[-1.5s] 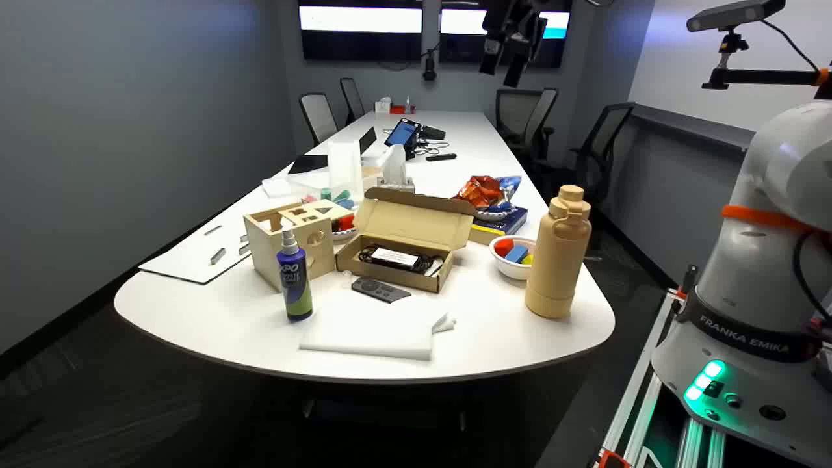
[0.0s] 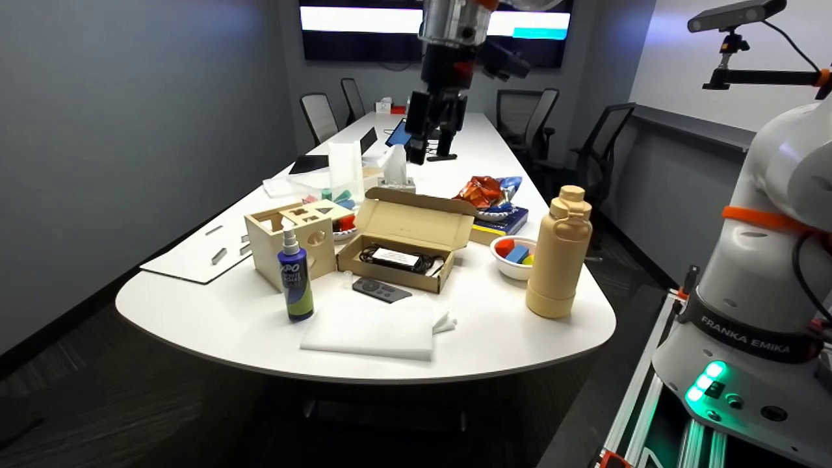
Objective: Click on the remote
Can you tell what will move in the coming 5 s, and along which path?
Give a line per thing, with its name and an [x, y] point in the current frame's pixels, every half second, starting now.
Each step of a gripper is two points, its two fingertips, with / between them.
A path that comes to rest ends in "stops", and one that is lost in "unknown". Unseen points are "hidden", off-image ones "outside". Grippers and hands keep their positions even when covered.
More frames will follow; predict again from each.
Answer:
gripper: [441, 156]/[418, 164] [403, 202]/[379, 215] [383, 234]/[373, 240] [378, 257]/[378, 257] [376, 273]/[376, 273] [372, 278]/[372, 279] [370, 280]/[370, 280] stops

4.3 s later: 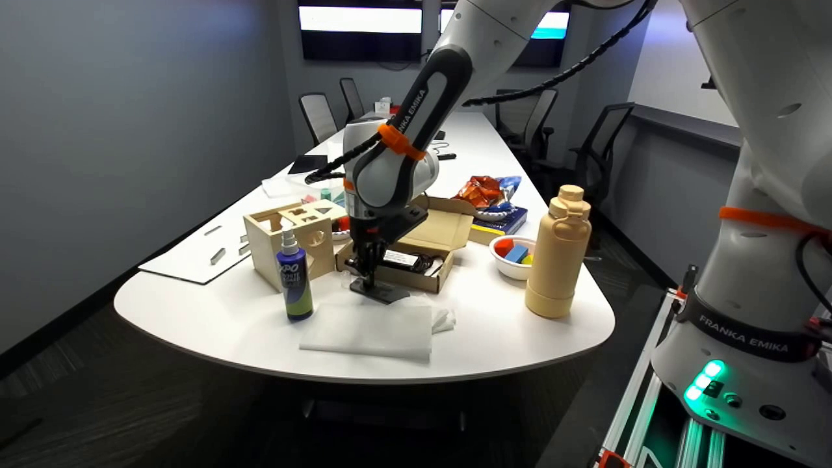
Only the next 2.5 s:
gripper: [369, 285]/[369, 285] [369, 286]/[369, 286] [369, 287]/[369, 287] [360, 274]/[360, 274] [363, 248]/[355, 253] [369, 221]/[345, 235]

